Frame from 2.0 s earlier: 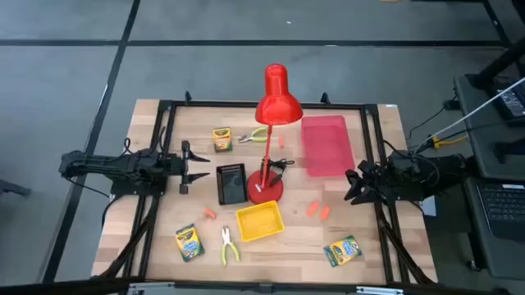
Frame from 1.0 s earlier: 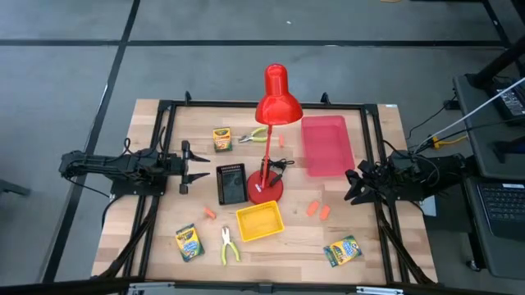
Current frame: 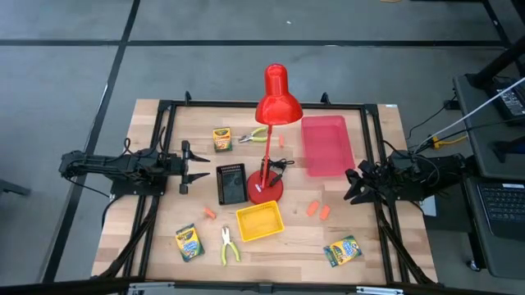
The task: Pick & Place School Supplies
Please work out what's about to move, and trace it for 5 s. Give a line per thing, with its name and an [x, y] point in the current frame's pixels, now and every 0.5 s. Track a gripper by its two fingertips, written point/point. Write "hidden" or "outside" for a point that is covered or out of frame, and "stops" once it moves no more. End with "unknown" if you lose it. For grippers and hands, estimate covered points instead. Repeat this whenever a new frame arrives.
robot's left gripper: [211, 162]/[210, 173] [211, 162]/[210, 173] [211, 162]/[210, 173] [202, 148]/[201, 158] [194, 145]/[192, 156] [212, 158]/[211, 166] [204, 162]/[200, 174] [209, 120]/[218, 126] [203, 139]/[207, 141] [212, 141]/[212, 141] [215, 141]/[215, 141]
robot's right gripper: [349, 202]/[343, 198] [357, 208]/[349, 203] [369, 214]/[360, 207] [370, 198]/[363, 189] [347, 192]/[343, 182] [334, 189]/[332, 180] [336, 188]/[333, 178] [333, 176]/[332, 166] [330, 166]/[331, 157] [330, 177]/[330, 167] [329, 184]/[328, 174]

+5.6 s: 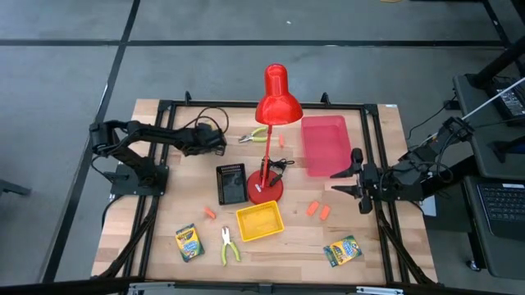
robot's left gripper: [207, 142]/[207, 142] [204, 137]/[204, 137] [209, 136]/[211, 145] [212, 128]/[213, 141] [195, 119]/[196, 131] [194, 118]/[193, 124] [201, 119]/[199, 126] [202, 117]/[200, 123] [205, 117]/[202, 123] [208, 122]/[206, 128] [212, 126]/[210, 133]

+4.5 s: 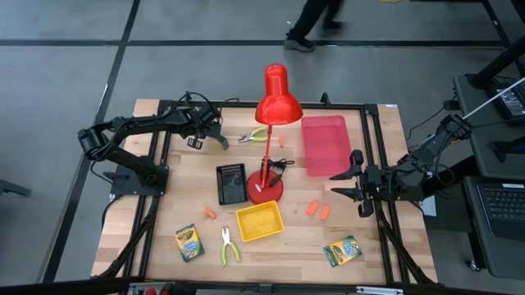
yellow and green crayon box: [217, 138] [222, 140] [224, 142] [223, 146] [223, 151] [227, 159] [235, 181] [244, 213] [250, 241] [249, 264] [240, 278]
robot's left gripper: [208, 122]/[206, 128] [212, 126]/[210, 133] [211, 131]/[210, 134] [210, 135]/[210, 135] [214, 139]/[214, 139] [216, 145]/[216, 145] [223, 167]/[223, 167] [233, 195]/[233, 195] [245, 223]/[245, 223] [242, 245]/[242, 245] [237, 257]/[237, 257]
robot's right gripper: [331, 190]/[330, 180] [331, 190]/[330, 180] [331, 191]/[330, 181] [331, 192]/[330, 182] [329, 196]/[328, 186] [329, 201]/[327, 191] [328, 206]/[325, 196] [315, 211]/[314, 201] [304, 212]/[304, 204] [280, 220]/[279, 214] [268, 235]/[267, 230]

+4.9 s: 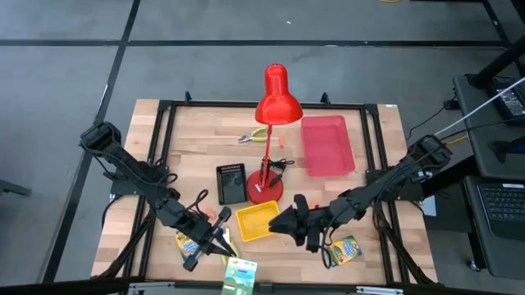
yellow and green crayon box: [239, 279] [244, 271] [258, 252] [260, 249] [262, 244] [264, 242] [262, 243] [262, 243] [262, 241] [260, 221] [303, 174]
robot's left gripper: [236, 257]/[236, 257] [244, 245]/[244, 245] [251, 230]/[251, 230] [251, 227]/[251, 227] [251, 224]/[251, 224] [254, 221]/[254, 221] [254, 221]/[254, 221] [254, 221]/[254, 221] [253, 218]/[252, 221] [222, 196]/[226, 209] [216, 212]/[220, 225]
robot's right gripper: [269, 230]/[268, 225] [270, 247]/[269, 241] [270, 241]/[270, 236] [277, 243]/[278, 238] [278, 245]/[280, 239] [272, 242]/[274, 235] [267, 241]/[268, 233] [266, 242]/[267, 236] [266, 240]/[267, 236] [266, 222]/[266, 216] [306, 177]/[308, 170]

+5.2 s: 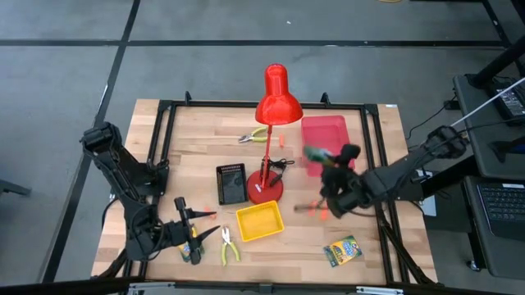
yellow and green crayon box: [320, 156] [328, 142] [327, 147] hidden [329, 153] stops
yellow and blue crayon box: [343, 251] [343, 251] [343, 251] [343, 251] [343, 251] [343, 251] [342, 251] [339, 251] [332, 222] [323, 176] [318, 146]
robot's left gripper: [217, 213]/[221, 225] [219, 217]/[221, 229] [219, 223]/[221, 235] [217, 221]/[221, 233] [218, 220]/[222, 231] [222, 222]/[225, 232] stops
robot's right gripper: [322, 159]/[325, 153] [327, 142]/[332, 137] [324, 139]/[330, 133] [306, 185]/[309, 176] [333, 238]/[332, 227] [343, 243]/[342, 237] [339, 245]/[338, 239] [337, 243]/[337, 242] [316, 220]/[316, 220] [320, 160]/[320, 160] [323, 143]/[323, 143]

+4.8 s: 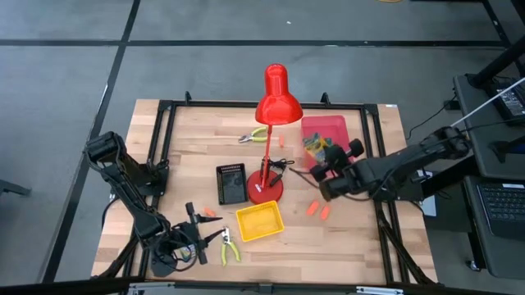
robot's left gripper: [223, 219]/[226, 229] [223, 221]/[226, 231] [224, 222]/[226, 232] [221, 216]/[224, 224] [207, 215]/[211, 221] [194, 249]/[194, 249] [203, 251]/[203, 251] [210, 245]/[210, 245] [211, 242]/[211, 242] stops
robot's right gripper: [324, 146]/[324, 146] [325, 142]/[325, 142] [321, 142]/[327, 139] [303, 178]/[308, 170] [310, 205]/[313, 196] [319, 216]/[321, 206] stops

